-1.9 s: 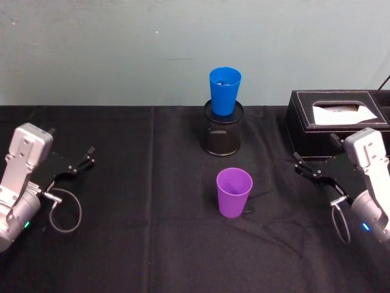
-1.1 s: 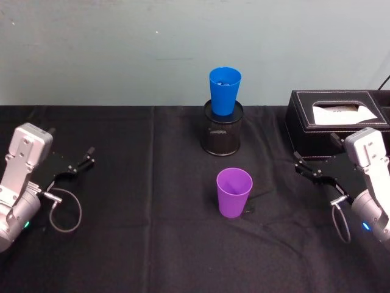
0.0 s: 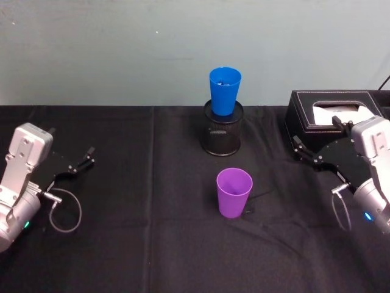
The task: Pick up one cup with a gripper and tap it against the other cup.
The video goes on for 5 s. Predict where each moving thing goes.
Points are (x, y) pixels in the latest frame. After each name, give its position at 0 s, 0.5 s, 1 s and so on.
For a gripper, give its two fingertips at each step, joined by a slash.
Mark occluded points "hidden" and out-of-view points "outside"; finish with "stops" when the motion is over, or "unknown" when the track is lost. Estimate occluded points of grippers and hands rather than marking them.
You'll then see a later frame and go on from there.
purple plastic cup: (233, 192) (233, 192) (233, 192) (232, 190) (233, 191) (232, 190) (233, 190) (233, 186) (232, 159) (229, 149) (229, 149)
robot's right gripper: (296, 139)/(333, 120) (274, 172)/(308, 153) (249, 202)/(278, 180) (228, 197)/(256, 173) (216, 194)/(243, 171) (213, 191)/(240, 168) (215, 189)/(237, 169) (216, 182)/(236, 164) (213, 153)/(234, 135) (210, 144)/(231, 127) (210, 144)/(231, 126)

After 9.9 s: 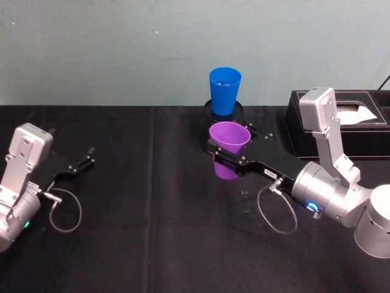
purple plastic cup: (229, 149) (230, 148) (232, 135) (229, 123) (227, 117) (228, 113) (228, 108) (229, 103) (229, 95) stops
blue plastic cup: (224, 90) (224, 90) (224, 90) (224, 90) (224, 90) (224, 90) (225, 89) (224, 84) (222, 78) stops
black mesh pen holder: (222, 128) (222, 128) (222, 128) (222, 128) (222, 128) (222, 128) (222, 127) (222, 123) (221, 119) stops
robot's right gripper: (210, 144)/(231, 126) (210, 144)/(231, 126) (216, 128)/(237, 113) (210, 115)/(231, 102) (211, 108)/(231, 96) (211, 106)/(232, 94) (212, 101)/(232, 89) (213, 96)/(233, 84) (212, 87)/(233, 76) stops

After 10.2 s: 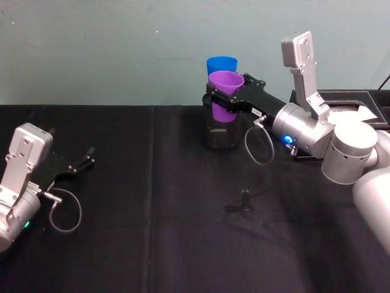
purple plastic cup: (225, 95) (218, 112) (219, 133) (226, 158) (230, 178) (233, 181) (232, 186) (232, 188) stops
blue plastic cup: (222, 79) (223, 87) stops
robot's right gripper: (209, 87)/(229, 76) (194, 105)/(215, 91) (203, 131)/(225, 115) (213, 156)/(235, 141) (212, 174)/(234, 158) (216, 176)/(237, 160) (215, 182)/(237, 166) (215, 183)/(237, 167) (211, 186)/(241, 165) (215, 161)/(248, 139) (272, 151)/(311, 141)

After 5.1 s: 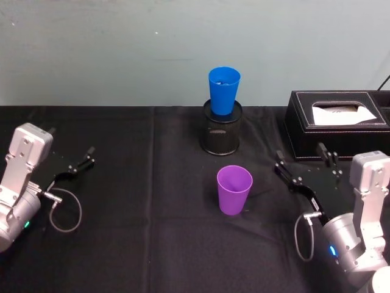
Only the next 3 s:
robot's right gripper: (279, 155)/(319, 147) (277, 164)/(315, 158) stops

